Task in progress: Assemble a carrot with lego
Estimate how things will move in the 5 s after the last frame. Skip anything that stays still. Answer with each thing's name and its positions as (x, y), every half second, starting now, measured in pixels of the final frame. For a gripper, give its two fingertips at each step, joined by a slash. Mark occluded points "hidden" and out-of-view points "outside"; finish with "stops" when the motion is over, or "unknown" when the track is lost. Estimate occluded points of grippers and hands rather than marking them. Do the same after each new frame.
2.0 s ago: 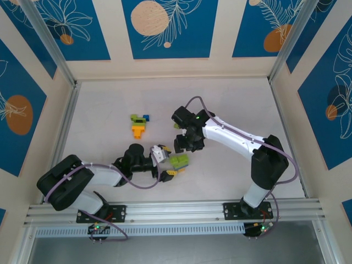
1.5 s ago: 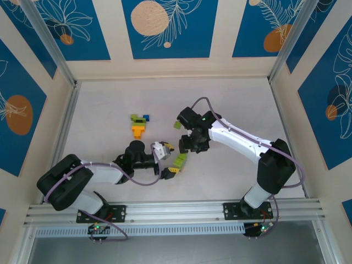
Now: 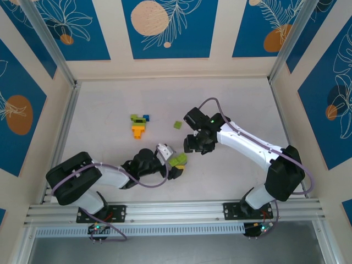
small green lego brick: (178, 125) (178, 125) (178, 125) (178, 125) (177, 126) (179, 127) (186, 130) (195, 134) (199, 144) (196, 158) (192, 158)
robot's left gripper: (174, 152)/(184, 166) (178, 159)/(183, 170) (178, 159)/(184, 174) (180, 158)/(185, 172) (180, 158)/(185, 171) (180, 158)/(185, 171) (180, 157)/(185, 170) (180, 158)/(183, 166) stops
robot's right gripper: (189, 150)/(201, 149) (191, 138)/(202, 138) (177, 126)/(187, 124) (173, 124)/(184, 122) (173, 126)/(182, 125) (174, 125)/(179, 125) (183, 127)/(188, 126) (192, 135)/(198, 135) (196, 142)/(202, 141) (193, 157)/(199, 156) (187, 156)/(192, 155)

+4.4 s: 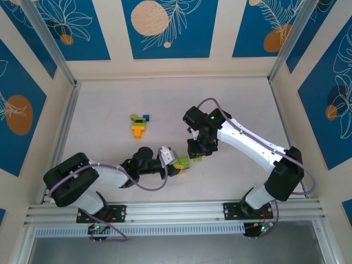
green, blue and yellow lego stack: (181, 164) (181, 164) (181, 164) (181, 164) (181, 164) (181, 164) (181, 165) (181, 166) (181, 166) (181, 160) (178, 143)
small green lego brick: (197, 158) (192, 157) (190, 159) (190, 159) (190, 160) (190, 160) (189, 159) (189, 160) (190, 161) (189, 154) (186, 134)
robot's left gripper: (180, 159)/(183, 165) (180, 159)/(183, 165) (180, 159)/(183, 166) (180, 159)/(183, 166) (180, 159)/(183, 166) (180, 159)/(183, 166) (180, 159)/(183, 166) (179, 156)/(184, 170) (181, 161)/(184, 171) (182, 162)/(184, 169) (171, 140)/(174, 144)
robot's right gripper: (194, 157)/(200, 155) (187, 156)/(193, 155) (186, 158)/(192, 156) (186, 158)/(192, 157) (186, 159)/(192, 157) (186, 159)/(192, 157) (181, 157)/(194, 154) (188, 153)/(200, 150) (194, 153)/(205, 151) (194, 154)/(205, 152) (200, 148)/(211, 147)

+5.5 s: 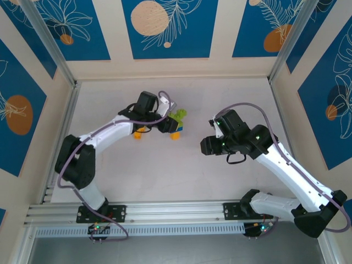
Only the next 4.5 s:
small green lego brick: (182, 113) (178, 118) (179, 116) (180, 118) (181, 120) stops
robot's left gripper: (174, 123)/(178, 126) (170, 130)/(174, 130) (171, 126)/(176, 127) (169, 125)/(175, 126) (168, 125)/(176, 125) (163, 126)/(177, 127) (118, 108)/(138, 109) (98, 134)/(117, 132) (107, 124)/(125, 126) (107, 128)/(125, 130)
robot's right gripper: (204, 147)/(214, 146) (209, 146)/(219, 144) (212, 150)/(222, 149) (213, 152)/(223, 151) (213, 154)/(224, 152) (213, 153)/(225, 153) (224, 133)/(241, 134) (225, 126)/(243, 127) stops

